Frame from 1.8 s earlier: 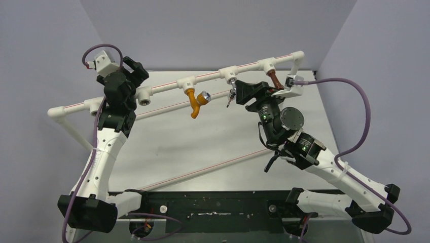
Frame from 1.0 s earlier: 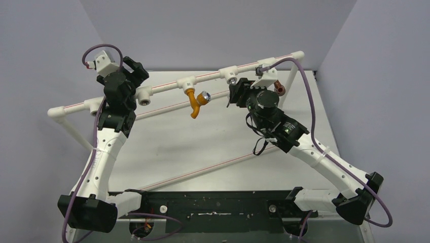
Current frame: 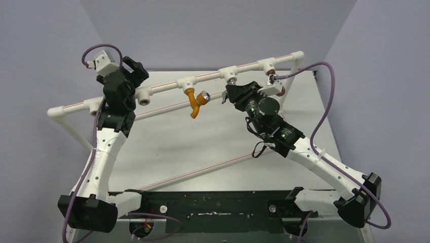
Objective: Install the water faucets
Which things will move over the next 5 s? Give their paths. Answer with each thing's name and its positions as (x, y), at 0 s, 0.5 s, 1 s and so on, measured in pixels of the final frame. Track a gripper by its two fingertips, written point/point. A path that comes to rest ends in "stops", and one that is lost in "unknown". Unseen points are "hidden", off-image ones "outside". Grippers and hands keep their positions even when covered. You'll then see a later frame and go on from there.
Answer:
robot's right gripper: (227, 87)/(231, 89) (227, 84)/(229, 88) (227, 81)/(229, 89) (233, 85)/(234, 97) (237, 92)/(246, 99) (233, 97)/(251, 88) (240, 111)/(253, 91) (239, 104)/(244, 86) (234, 97)/(231, 85) (236, 88)/(236, 82) (236, 88)/(237, 84)

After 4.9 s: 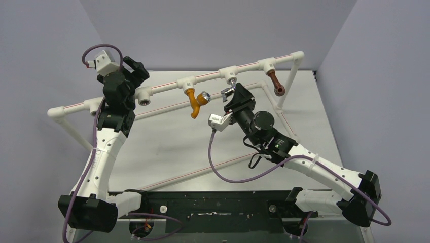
chrome faucet: (230, 91) (231, 89) (231, 89) (231, 89) (231, 89) (231, 89) (230, 89) (230, 89) (234, 86) (239, 86) (241, 88)
robot's right gripper: (236, 88)/(237, 84) (236, 89)/(241, 85) (234, 90)/(240, 88) (234, 92)/(257, 82) (234, 107)/(248, 88) (233, 101)/(237, 85) (230, 92)/(231, 82) (230, 87)/(231, 83) (232, 86)/(238, 83) (237, 85)/(242, 85) (239, 84)/(240, 88)

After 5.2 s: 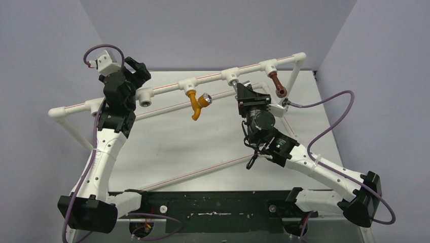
chrome faucet: (241, 89) (241, 90) (241, 90) (241, 90) (241, 90) (241, 90) (241, 91) (238, 92) (235, 93) stops
robot's right gripper: (239, 85)/(240, 89) (244, 87)/(245, 98) (252, 91)/(260, 102) (241, 98)/(262, 92) (240, 108)/(255, 88) (235, 98)/(244, 83) (236, 90)/(239, 85) (235, 90)/(240, 86) (233, 90)/(239, 89) stops

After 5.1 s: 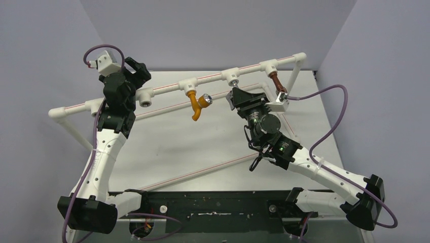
robot's right gripper: (235, 88)/(239, 92) (237, 87)/(246, 95) (236, 86)/(251, 89) (235, 91)/(254, 80) (245, 104)/(253, 85) (240, 103)/(234, 91) (241, 97)/(234, 88) (237, 90)/(235, 87) (235, 92)/(235, 87) (232, 92)/(237, 87) (231, 92)/(237, 89)

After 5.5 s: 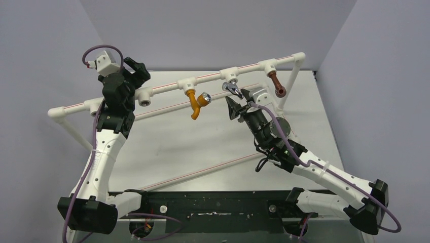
chrome faucet: (232, 89) (232, 88) (232, 88) (232, 88) (232, 88) (236, 86) (239, 86) stops
robot's right gripper: (226, 96)/(240, 89) (227, 99)/(246, 82) (221, 102)/(233, 85) (226, 90)/(235, 81) (228, 86)/(234, 81) (231, 83)/(239, 81) (234, 82)/(239, 84) (236, 83)/(237, 88) (236, 82)/(236, 91) (236, 87)/(240, 101) (235, 97)/(248, 104)

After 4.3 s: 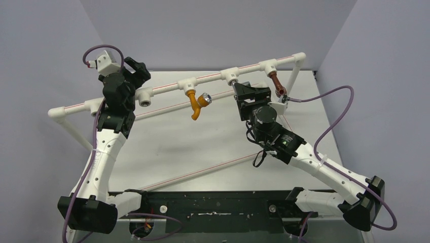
chrome faucet: (241, 88) (241, 88) (241, 88) (241, 88) (241, 89) (241, 89) (240, 90) (237, 91) (233, 93) stops
robot's right gripper: (235, 85)/(238, 98) (238, 92)/(246, 104) (235, 98)/(252, 94) (231, 105)/(247, 85) (233, 109)/(240, 90) (233, 96)/(238, 86) (236, 89)/(239, 85) (234, 89)/(239, 87) (233, 87)/(237, 89) (233, 87)/(234, 90) (231, 88)/(235, 99)

